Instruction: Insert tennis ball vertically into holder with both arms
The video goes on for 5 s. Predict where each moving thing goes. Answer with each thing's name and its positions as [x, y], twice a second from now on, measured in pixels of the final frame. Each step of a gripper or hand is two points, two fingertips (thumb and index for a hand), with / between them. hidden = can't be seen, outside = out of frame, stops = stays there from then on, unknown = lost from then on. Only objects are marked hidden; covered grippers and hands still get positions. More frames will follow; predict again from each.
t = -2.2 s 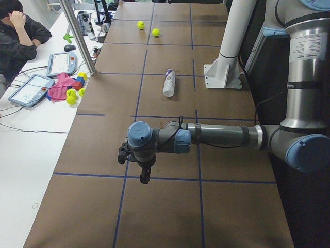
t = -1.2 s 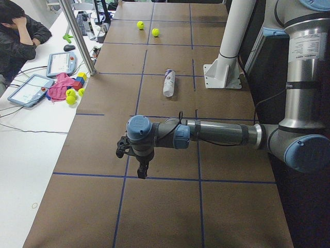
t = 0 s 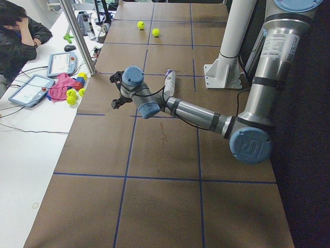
clear tennis ball can: [169, 83] [169, 83] [169, 83] [169, 83] [169, 83] [169, 83] [169, 83] [169, 83] [168, 83] [167, 77] [166, 69]
human hand on the left: [17, 23]/[17, 19] [18, 23]/[18, 19] [17, 22]/[18, 17] [16, 21]/[18, 15] [16, 20]/[19, 13] [16, 20]/[21, 11] [18, 19]/[24, 12] [20, 19]/[28, 16] [23, 18]/[33, 20] [25, 19]/[35, 23] [28, 21]/[37, 26]
robot's left gripper: [118, 107]/[132, 100] [131, 76]/[144, 72] [146, 64]/[159, 59] [152, 58]/[164, 55] [157, 63]/[169, 63] [163, 68]/[175, 69] [165, 71]/[176, 72] [165, 72]/[176, 74] [164, 76]/[174, 78] [164, 77]/[174, 79] [164, 74]/[172, 76]

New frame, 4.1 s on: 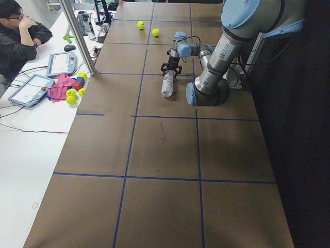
clear tennis ball can: [168, 83] [167, 75] [165, 67] [164, 58] [163, 48] [161, 44] [160, 41] [159, 47] [159, 55] [159, 60] [159, 62]
human hand on the left: [24, 18]/[34, 21] [26, 19]/[36, 24] [28, 21]/[37, 27] [27, 23]/[36, 28] [14, 23]/[22, 25] [10, 21]/[18, 19] [7, 19]/[15, 14] stops
robot's left gripper: [163, 76]/[174, 78] [164, 78]/[173, 79] [163, 70]/[172, 71] [159, 50]/[168, 52] [157, 33]/[166, 33] [157, 26]/[166, 23] [154, 32]/[163, 29] [152, 46]/[160, 42] [153, 51]/[161, 47] [153, 54]/[162, 49] [154, 55]/[162, 50]

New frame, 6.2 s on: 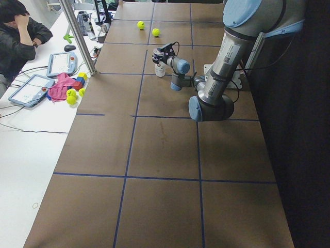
human hand on the left: [15, 19]/[18, 15] [15, 19]/[17, 16] [14, 20]/[16, 16] [15, 21]/[18, 17] [15, 21]/[18, 18] [15, 21]/[18, 18] [15, 22]/[19, 18] [14, 21]/[18, 15] [13, 20]/[16, 13] [10, 19]/[12, 14] [9, 18]/[10, 13]
robot's right gripper: [161, 2]/outside [161, 9]/[157, 5] [158, 20]/[154, 16] [156, 27]/[152, 23] [157, 32]/[154, 27] [158, 34]/[154, 30] [157, 35]/[153, 30] [156, 34]/[153, 31] [152, 31]/[149, 28] [154, 26]/[152, 24] [157, 32]/[156, 30]

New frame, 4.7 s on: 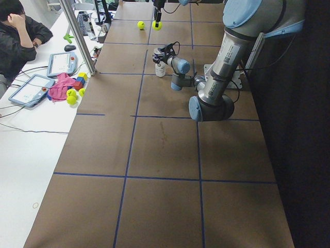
yellow tennis ball: [157, 25] [157, 32] [156, 39] [157, 42] [157, 43] [158, 43] [158, 43] [159, 51] [160, 61] [161, 71] [161, 71]
human hand on the left: [9, 19]/[10, 14] [9, 18]/[11, 13] [9, 18]/[11, 11] [8, 18]/[9, 11] [6, 18]/[7, 10] [5, 18]/[6, 10] [5, 18]/[7, 12] [4, 20]/[5, 14] [2, 23]/[2, 17] [1, 26]/[0, 19] [2, 21]/[2, 15]
robot's right gripper: [155, 27]/[154, 24] [157, 34]/[156, 31] [155, 41]/[155, 37] [156, 45]/[155, 41] [156, 46]/[156, 42] [157, 46]/[156, 41] [157, 46]/[156, 42] [157, 47]/[156, 42] [157, 46]/[157, 40] [156, 43]/[155, 36] [151, 32]/[148, 26]

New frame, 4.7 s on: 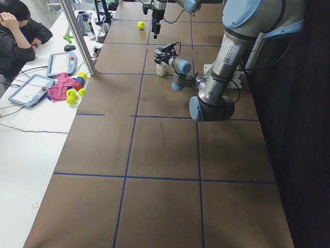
human hand on the left: [2, 21]/[1, 14] [2, 21]/[2, 15] [2, 21]/[3, 16] [8, 21]/[9, 16] [18, 21]/[20, 16] [29, 22]/[30, 16] [27, 21]/[29, 14] [21, 21]/[26, 13] [17, 21]/[23, 14] [15, 23]/[22, 19] [13, 24]/[21, 24]
robot's right gripper: [155, 40]/[153, 33] [148, 28]/[145, 22] [146, 17]/[141, 11] [146, 14]/[140, 9] [145, 14]/[139, 9] [145, 16]/[139, 12] [143, 19]/[138, 15] [144, 23]/[138, 19] [144, 25]/[139, 20] stops

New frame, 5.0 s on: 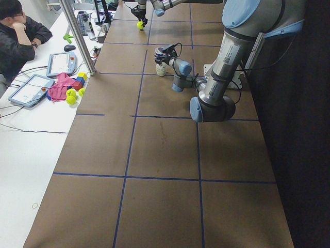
yellow tennis ball: [141, 25] [137, 22] [139, 23] [146, 25] [151, 29] [156, 33] [160, 38] [162, 47] [162, 61] [162, 65] [162, 65]
human hand on the left: [13, 24]/[21, 24] [11, 25]/[20, 25] [9, 24]/[18, 24] [7, 21]/[15, 20] stops
robot's right gripper: [144, 27]/[139, 23] [139, 24]/[136, 21] [139, 23]/[137, 20] [147, 25]/[145, 22] [157, 34]/[156, 31] [165, 42]/[163, 38] [165, 43]/[164, 40] [166, 43]/[163, 38] [166, 43]/[163, 37] stops

